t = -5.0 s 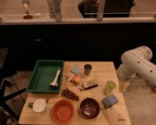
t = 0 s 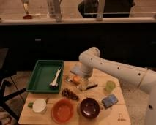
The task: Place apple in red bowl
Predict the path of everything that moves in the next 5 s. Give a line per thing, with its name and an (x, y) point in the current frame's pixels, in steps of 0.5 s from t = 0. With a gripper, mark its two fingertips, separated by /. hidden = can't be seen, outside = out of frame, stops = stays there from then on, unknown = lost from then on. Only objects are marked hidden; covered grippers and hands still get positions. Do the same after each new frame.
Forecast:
robot's right gripper: (84, 89)/(82, 75) (81, 89)/(79, 75) (80, 89)/(78, 76) (79, 90)/(78, 77) (81, 89)/(79, 76) (83, 85)/(81, 72) (80, 85)/(75, 72) (78, 85)/(72, 73) stops

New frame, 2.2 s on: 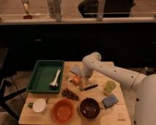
red-orange apple: (77, 79) (77, 79) (77, 79) (77, 79) (77, 79) (76, 79) (76, 79) (76, 80) (75, 81) (75, 81) (74, 82)
robot's right gripper: (83, 87)/(81, 74) (83, 85)/(79, 72) (79, 85)/(74, 73) (78, 85)/(72, 73) (78, 86)/(72, 73) (78, 86)/(73, 74) (79, 85)/(73, 73) (79, 86)/(73, 74) (78, 86)/(73, 77) (76, 83)/(75, 80) (76, 82)/(75, 81)

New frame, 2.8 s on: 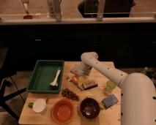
red-orange apple: (76, 79) (76, 80) (75, 80) (75, 81) (75, 82) (74, 82) (74, 83) (73, 83) (73, 84) (73, 84) (72, 85)
robot's right gripper: (79, 85)/(73, 74) (79, 86)/(73, 74) (78, 86)/(73, 76) (77, 84)/(74, 79) (76, 82)/(75, 81) (76, 82)/(75, 81) (76, 82)/(75, 81) (76, 80)/(75, 79) (75, 81)/(74, 80) (73, 83)/(73, 82) (72, 87)/(71, 86)

